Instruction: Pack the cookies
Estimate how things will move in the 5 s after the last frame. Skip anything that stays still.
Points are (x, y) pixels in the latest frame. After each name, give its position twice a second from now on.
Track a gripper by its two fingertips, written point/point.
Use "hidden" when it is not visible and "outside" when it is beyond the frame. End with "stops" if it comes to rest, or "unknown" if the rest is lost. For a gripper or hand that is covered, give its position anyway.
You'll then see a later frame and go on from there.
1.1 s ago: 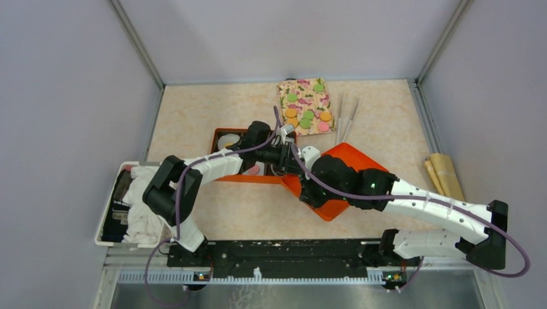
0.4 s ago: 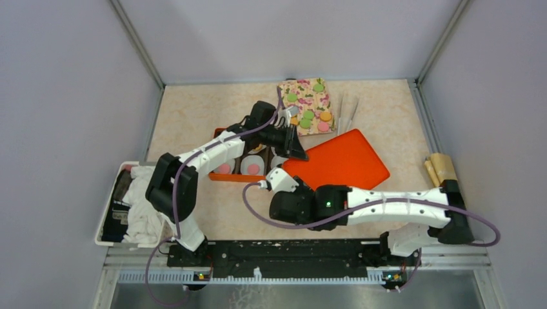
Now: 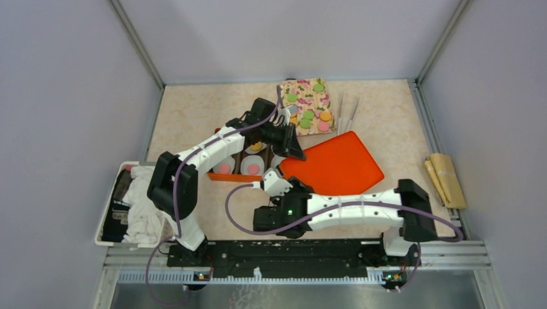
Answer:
orange lid: (332, 166) (324, 172) (315, 171) (290, 119) (269, 120) (250, 133) (248, 140) (249, 147) (253, 149) (257, 150) (258, 152)
robot's left gripper: (304, 158)/(306, 158) (298, 160)/(301, 160) (272, 99)/(275, 99) (232, 82)/(232, 82) (208, 89)/(208, 89) (213, 121)/(213, 121) (215, 132)/(215, 132) (218, 134)/(218, 134) (229, 142)/(229, 142) (239, 160)/(239, 160) (240, 161)/(240, 161)
robot's right gripper: (301, 195)/(310, 186) (307, 189)/(309, 188) (300, 186)/(302, 185) (293, 123)/(296, 122) (290, 124)/(291, 124) (273, 131)/(273, 132) (273, 137)/(273, 138) (274, 145)/(274, 147) (279, 147)/(279, 148) (284, 148)/(284, 152) (289, 143)/(293, 151)

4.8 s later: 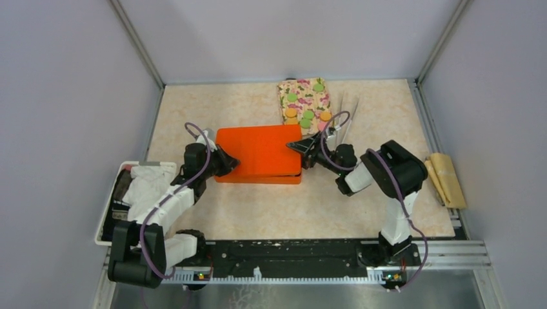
orange lid: (258, 151) (259, 154) (258, 154) (258, 154) (257, 154) (269, 154) (277, 156) stops
orange cookie box: (259, 157) (261, 157) (261, 157) (261, 157) (261, 157) (269, 157) (277, 160) stops
robot's left gripper: (239, 161)/(239, 161) (242, 160)/(242, 160) (246, 158)/(246, 158) (194, 131)/(194, 131) (210, 157)/(210, 157) (226, 151)/(226, 151) (233, 155)/(233, 155) (235, 155)/(235, 155) (236, 154)/(236, 154) (223, 142)/(228, 139) (198, 120)/(219, 112)
robot's right gripper: (287, 143)/(288, 152) (300, 140)/(308, 148) (316, 151)/(324, 157) (318, 148)/(318, 148) (313, 160)/(313, 160) (311, 160)/(312, 160) (325, 154)/(325, 154) (318, 148)/(318, 148) (320, 167)/(321, 167) (314, 141)/(324, 141) (319, 126)/(347, 125)

